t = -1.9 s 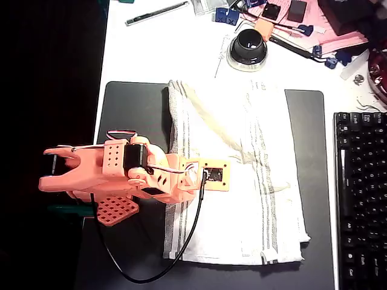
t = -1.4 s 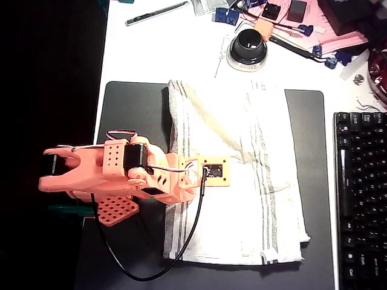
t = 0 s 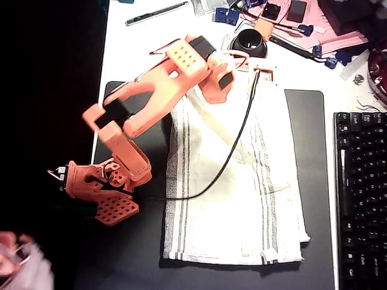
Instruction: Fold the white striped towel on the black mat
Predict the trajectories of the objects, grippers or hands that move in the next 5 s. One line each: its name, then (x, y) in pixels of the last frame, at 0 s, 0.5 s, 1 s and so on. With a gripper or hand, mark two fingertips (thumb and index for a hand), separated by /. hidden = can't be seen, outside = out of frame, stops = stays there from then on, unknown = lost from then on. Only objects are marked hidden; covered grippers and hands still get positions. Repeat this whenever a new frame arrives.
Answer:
white striped towel: (235, 175) (235, 175) (235, 175) (236, 172) (238, 167) (239, 166) (239, 166) (239, 166) (239, 166) (239, 168) (237, 195)
orange robot gripper: (222, 98)/(221, 88) (247, 101)/(248, 79) (252, 104)/(255, 82) (263, 94)/(265, 82) (265, 87)/(266, 81) (254, 91)/(255, 84) (249, 146)/(252, 140) (230, 211)/(234, 206) (227, 226)/(231, 221) (226, 239)/(230, 234) (220, 273)/(225, 268)
human hand: (13, 257)/(24, 238) (74, 255)/(89, 236) (85, 256)/(100, 238) (95, 235)/(112, 217) (90, 224)/(107, 206) (50, 219)/(68, 201) outside outside outside outside outside

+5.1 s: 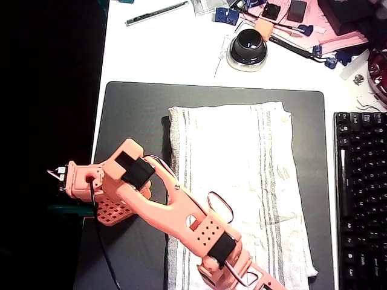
white striped towel: (236, 201) (236, 201) (236, 201) (236, 201) (237, 201) (239, 201) (243, 200) (242, 223) (239, 239) stops
orange robot gripper: (219, 282)/(224, 277) (241, 216)/(244, 208) (238, 133)/(238, 114) (236, 128)/(235, 100) (236, 130)/(235, 100) (239, 129)/(238, 104) (249, 130)/(248, 120) (241, 195)/(243, 190) (221, 261)/(225, 257) (216, 257)/(222, 250) (205, 210)/(207, 202)
human hand: outside outside (46, 282)/(60, 262) (50, 277)/(64, 258) (51, 274)/(64, 255) (50, 272)/(62, 253) outside outside outside outside outside

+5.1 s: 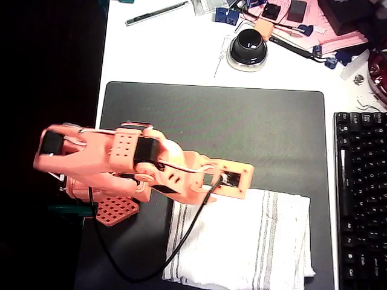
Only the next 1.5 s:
orange robot gripper: (202, 199)/(204, 192) (192, 200)/(193, 193) (188, 199)/(190, 193) (188, 199)/(190, 193)

